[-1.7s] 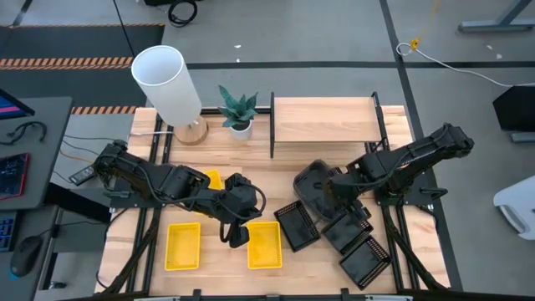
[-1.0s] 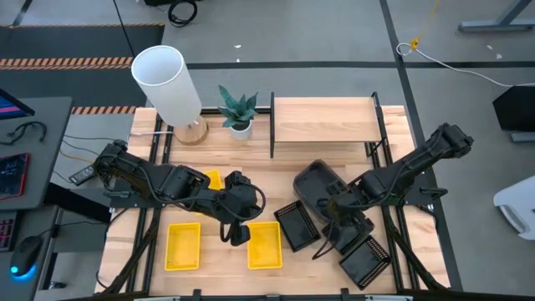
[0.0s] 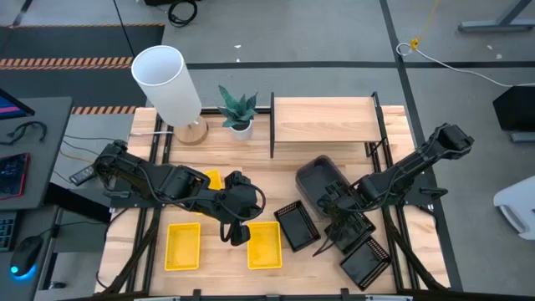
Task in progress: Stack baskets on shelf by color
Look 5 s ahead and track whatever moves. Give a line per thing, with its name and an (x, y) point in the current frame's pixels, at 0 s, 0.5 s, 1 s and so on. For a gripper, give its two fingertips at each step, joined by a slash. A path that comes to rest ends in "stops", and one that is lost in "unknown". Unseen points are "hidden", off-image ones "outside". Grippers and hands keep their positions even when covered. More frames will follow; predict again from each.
dark translucent plastic bin: (324, 186) (323, 185) (332, 164) (346, 137) (355, 120) (362, 113) (365, 110) stops
robot's left gripper: (261, 211)/(262, 212) (261, 211)/(262, 212) (261, 211)/(262, 212) (262, 211)/(262, 212) (262, 211)/(262, 212) (262, 211)/(262, 212) (262, 211)/(262, 212) (262, 211)/(262, 212) (262, 211)/(262, 212) (263, 204)/(263, 205) (265, 198)/(265, 199)
robot's right gripper: (338, 213)/(337, 212) (340, 211)/(339, 211) (348, 193)/(347, 192) (359, 163)/(359, 162) (363, 147)/(362, 147) (365, 136)/(365, 135) (366, 135)/(366, 133) (365, 136)/(365, 129) (368, 135)/(369, 125) (372, 135)/(374, 122) (369, 126)/(373, 111)

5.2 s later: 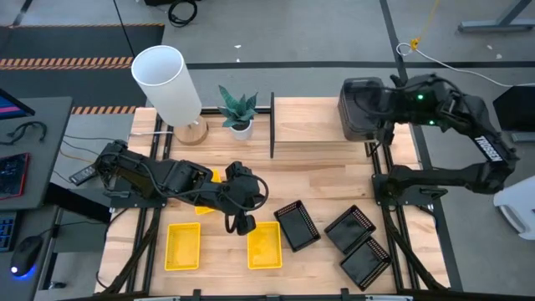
yellow basket: (264, 245) (264, 245) (264, 245) (264, 245) (264, 245) (264, 245) (264, 245) (264, 244) (243, 247) (209, 223) (204, 195)
robot's left gripper: (264, 198)/(265, 199) (265, 198)/(265, 199) (264, 200)/(264, 200) (262, 222)/(262, 222) (262, 226)/(262, 227) (266, 221)/(266, 230) (263, 223)/(264, 231) (264, 225)/(265, 225) (248, 226)/(248, 226) (209, 204)/(209, 204) (203, 177)/(203, 177)
robot's right gripper: (363, 118)/(368, 104) (339, 142)/(340, 129) (325, 179)/(323, 165) (325, 187)/(325, 173) (323, 192)/(323, 176) (324, 194)/(325, 178) (324, 195)/(325, 179) (324, 195)/(325, 179) (324, 192)/(325, 176) (321, 191)/(322, 175) (318, 185)/(320, 170)

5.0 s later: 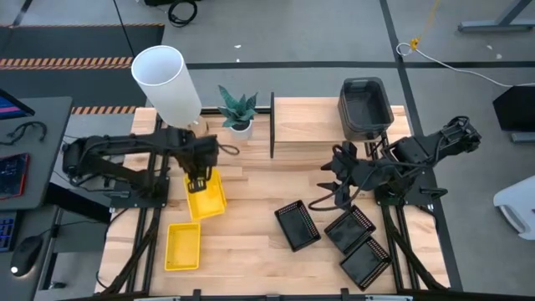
yellow basket: (182, 246) (182, 246) (182, 246) (182, 246) (183, 244) (184, 242) (190, 241) (201, 215) (207, 195) stops
robot's left gripper: (203, 177)/(203, 177) (203, 172)/(203, 172) (203, 170)/(206, 176) (194, 201)/(194, 208) (186, 218)/(187, 225) (183, 220)/(184, 226) (184, 233)/(184, 233) (201, 198)/(201, 198) (202, 171)/(202, 171) (202, 175)/(203, 179) (213, 170)/(218, 179)
robot's right gripper: (318, 185)/(320, 170) (316, 182)/(319, 167) (316, 182)/(319, 167) (316, 183)/(319, 168) (315, 185)/(317, 169) (315, 185)/(317, 169) (315, 185)/(317, 169) (315, 185)/(317, 169) (313, 184)/(316, 169) (315, 187)/(317, 171) (328, 197)/(329, 183)

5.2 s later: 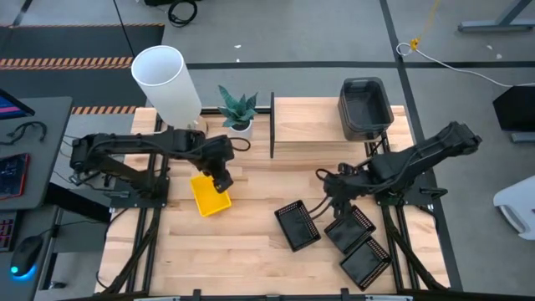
black perforated basket: (297, 226) (297, 226) (297, 226) (297, 226) (296, 226) (312, 224) (332, 221) (342, 222) stops
robot's left gripper: (225, 174)/(230, 181) (238, 187)/(242, 194) (230, 211)/(232, 217) (224, 214)/(227, 220) (226, 212)/(229, 218) (228, 208)/(231, 214) stops
robot's right gripper: (329, 205)/(331, 192) (304, 197)/(306, 186) (291, 205)/(290, 194) (292, 215)/(289, 205) (293, 209)/(293, 208) (311, 204)/(311, 204) (343, 204)/(344, 204) (361, 203)/(361, 203) (360, 208)/(360, 207) (358, 215)/(363, 211) (357, 216)/(362, 211)

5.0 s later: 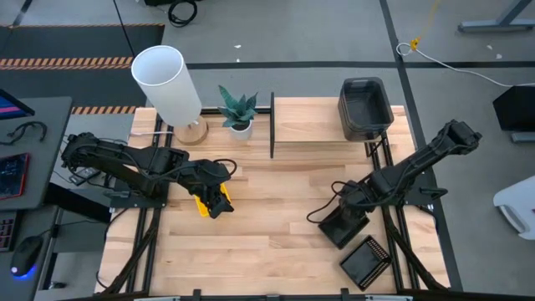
black perforated basket: (344, 226) (341, 227) (339, 229) (333, 226) (328, 223) stops
black perforated basket: (344, 227) (341, 228) (339, 229) (333, 226) (328, 223) stops
black perforated basket: (365, 263) (365, 263) (365, 263) (365, 263) (365, 263) (365, 263) (370, 274) stops
robot's right gripper: (357, 216)/(362, 211) (352, 226)/(356, 219) (373, 236)/(376, 230) (363, 229)/(367, 224) (359, 238)/(360, 231) (359, 247)/(355, 240) (357, 250)/(353, 243) (353, 252)/(350, 246) (363, 268)/(358, 262) (363, 270)/(357, 260) (362, 266)/(360, 263)

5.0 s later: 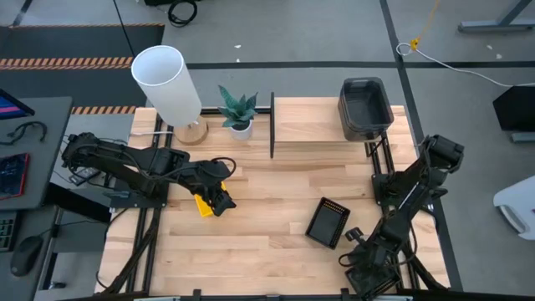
black perforated basket: (328, 223) (328, 223) (328, 223) (329, 224) (330, 225) (331, 227) (328, 225) (315, 211) (302, 197) (288, 165) (294, 123)
black perforated basket: (328, 223) (328, 223) (328, 223) (329, 224) (330, 225) (331, 227) (328, 225) (315, 211) (302, 197) (288, 165) (294, 123)
black perforated basket: (372, 276) (364, 254) (354, 240) (344, 232) (335, 226) (333, 228) (329, 225) (316, 211) (302, 197) (288, 165) (294, 122)
robot's left gripper: (232, 201)/(236, 206) (232, 199)/(236, 205) (233, 196)/(238, 202) (233, 196)/(238, 202) (232, 200)/(236, 206) (232, 204)/(236, 210) (233, 201)/(237, 207) (234, 200)/(238, 206) (237, 181)/(241, 188) (238, 165)/(240, 175) (238, 148)/(239, 158)
robot's right gripper: (362, 266)/(360, 263) (355, 250)/(355, 250) (336, 219)/(336, 219) (322, 216)/(321, 215) (323, 220)/(323, 220) (323, 224)/(318, 221) (320, 225)/(314, 222) (321, 218)/(319, 216) (318, 208)/(318, 207) (297, 164)/(298, 164) (304, 128)/(305, 128)

